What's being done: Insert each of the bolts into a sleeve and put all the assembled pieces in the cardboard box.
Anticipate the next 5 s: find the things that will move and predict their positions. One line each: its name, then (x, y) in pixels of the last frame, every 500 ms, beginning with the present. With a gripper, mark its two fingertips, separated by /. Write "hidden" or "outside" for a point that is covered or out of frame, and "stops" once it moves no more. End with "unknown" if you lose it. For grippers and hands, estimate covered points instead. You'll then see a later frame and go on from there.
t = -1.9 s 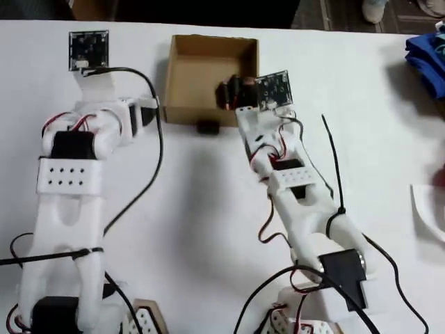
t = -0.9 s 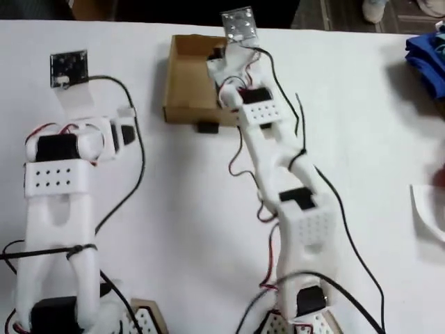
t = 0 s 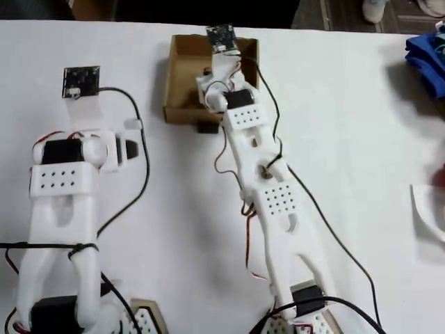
black sleeve: (210, 79) (210, 87) (210, 87) hidden hidden hidden hidden hidden (211, 88) stops
copper-colored bolt: (211, 83) (211, 91) (211, 91) hidden hidden hidden hidden hidden (212, 93) stops
left gripper: (104, 159)/(130, 154) (104, 159)/(130, 154) (104, 159)/(130, 154) (104, 159)/(130, 154) (104, 159)/(130, 154) (104, 159)/(130, 154) (102, 159)/(127, 155) (90, 162)/(115, 156) stops
right gripper: (204, 81)/(216, 79) (204, 88)/(216, 86) (204, 88)/(218, 86) (209, 92)/(223, 88) (213, 95)/(228, 91) (212, 110)/(227, 104) (210, 124)/(220, 111) (210, 129)/(215, 113) (214, 132)/(216, 115) stops

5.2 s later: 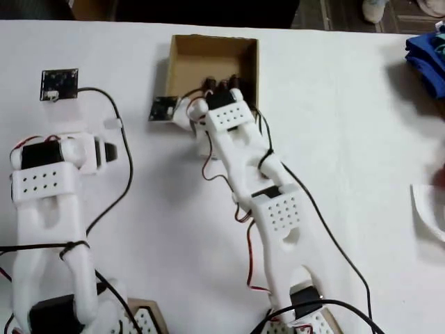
left gripper: (86, 163)/(112, 157) (86, 163)/(112, 157) (86, 163)/(112, 157) (86, 163)/(112, 157) (86, 163)/(112, 157) (86, 163)/(112, 157) (86, 163)/(112, 157) (86, 163)/(112, 157) (87, 164)/(113, 159) (87, 164)/(113, 159) (126, 165)/(156, 167)
right gripper: (212, 136)/(214, 119) (210, 137)/(213, 117) (201, 136)/(212, 118) (199, 135)/(214, 122) (199, 135)/(214, 122) (199, 135)/(214, 122) (199, 135)/(214, 122) (200, 134)/(211, 124) (204, 134)/(216, 126) (218, 126)/(231, 120) (263, 142)/(276, 140)

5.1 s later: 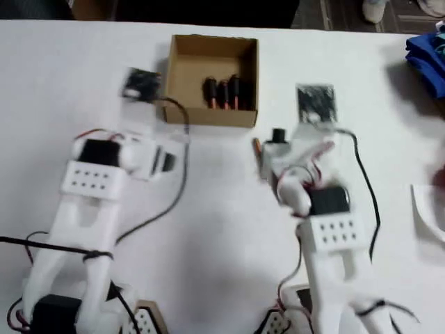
black sleeve: (279, 138) (332, 152) (340, 156) (366, 164) (366, 164) (366, 164) (366, 164) (366, 164) (361, 163) (351, 162) (343, 161)
copper-colored bolt: (262, 159) (262, 159) (262, 159) (262, 159) (262, 159) (262, 159) (264, 157) hidden (181, 149) (174, 159) (162, 175)
left gripper: (136, 165)/(167, 169) (188, 158)/(204, 186) (226, 139)/(227, 171) (241, 136)/(235, 164) (258, 139)/(250, 164) (263, 147)/(254, 170) (264, 151)/(258, 164) (240, 145)/(242, 152) (198, 139)/(204, 143) (173, 147)/(180, 150) (160, 164)/(168, 165)
right gripper: (272, 143)/(286, 143) (323, 153)/(339, 157) (331, 157)/(346, 162) (357, 163)/(371, 170) (357, 163)/(371, 170) (357, 163)/(371, 170) (357, 163)/(371, 170) (357, 163)/(371, 170) (351, 162)/(365, 170) (342, 161)/(356, 169) (333, 161)/(347, 168)

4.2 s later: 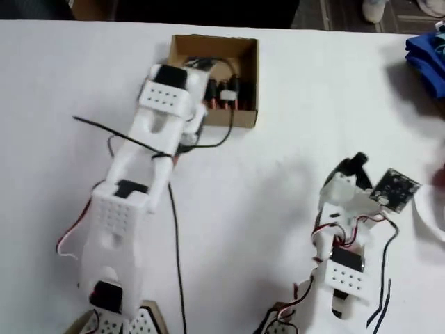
black sleeve: (357, 162) (348, 162) (339, 161) (334, 161) (334, 161) (334, 161) (330, 160) (327, 160) (310, 152) (263, 139) (237, 132)
copper-colored bolt: (181, 149) (169, 165) (158, 182) (152, 188) (153, 180) (154, 180) (154, 179) (154, 179) (151, 167) (138, 119) (154, 87)
left gripper: (180, 137)/(188, 141) (168, 154)/(175, 156) (155, 170)/(163, 172) (148, 177)/(157, 177) (150, 169)/(159, 170) (151, 168)/(159, 168) (151, 167)/(159, 167) (151, 165)/(159, 166) (146, 153)/(155, 153) (132, 113)/(144, 112) (147, 85)/(162, 86)
right gripper: (347, 161)/(361, 169) (338, 161)/(352, 168) (330, 161)/(344, 167) (325, 161)/(339, 167) (325, 161)/(339, 167) (325, 161)/(339, 167) (322, 160)/(335, 166) (318, 160)/(332, 166) (302, 153)/(316, 158) (255, 142)/(270, 141) (229, 135)/(244, 131)

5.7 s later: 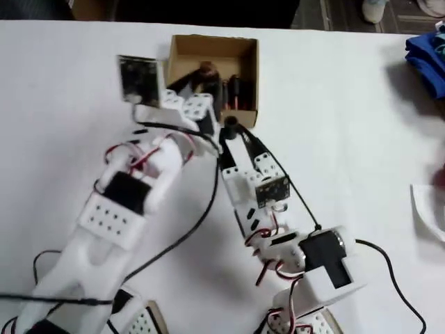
black sleeve: (231, 127) (231, 128) (232, 128) (232, 128) (230, 129) hidden (229, 127) (230, 128) (231, 129) (228, 121) (218, 98)
copper-colored bolt: (207, 74) (222, 78) (226, 82) (228, 87) (226, 91) (228, 105) (227, 114) (228, 119) (230, 124) (228, 118) (218, 96)
left gripper: (200, 72)/(215, 74) (215, 75)/(230, 77) (219, 79)/(234, 82) (221, 84)/(235, 86) (219, 88)/(233, 90) (221, 104)/(235, 107) (220, 112)/(234, 116) (219, 115)/(240, 122) (218, 116)/(250, 127) (201, 124)/(240, 136) (159, 143)/(198, 150)
right gripper: (223, 131)/(238, 127) (224, 131)/(239, 127) (224, 131)/(239, 127) (224, 131)/(239, 127) (223, 132)/(238, 128) (222, 133)/(238, 128) (222, 133)/(237, 128) (222, 133)/(237, 129) (223, 133)/(238, 129) (220, 124)/(235, 120) (211, 101)/(225, 97)

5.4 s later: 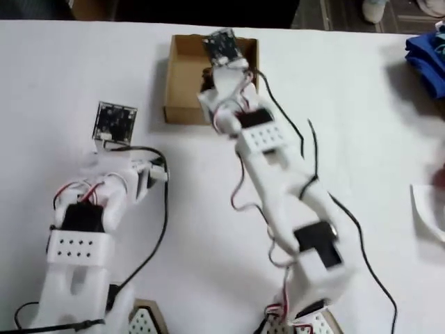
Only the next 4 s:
black sleeve: (210, 79) (196, 68) (194, 66) (199, 76) (199, 81) (200, 85) stops
copper-colored bolt: (210, 78) (197, 70) (195, 68) (200, 79) (200, 85) (201, 90) stops
left gripper: (125, 157)/(164, 161) (121, 171)/(158, 170) (120, 176)/(155, 173) (120, 176)/(155, 174) (120, 176)/(155, 174) (119, 175)/(155, 172) (113, 171)/(151, 167) (98, 185)/(142, 176) (99, 204)/(144, 192)
right gripper: (204, 83)/(218, 78) (191, 71)/(204, 66) (188, 69)/(201, 65) (194, 78)/(206, 75) (193, 82)/(206, 79) (199, 82)/(216, 78) (230, 81)/(247, 78) (255, 89)/(274, 87) (304, 101)/(326, 100)

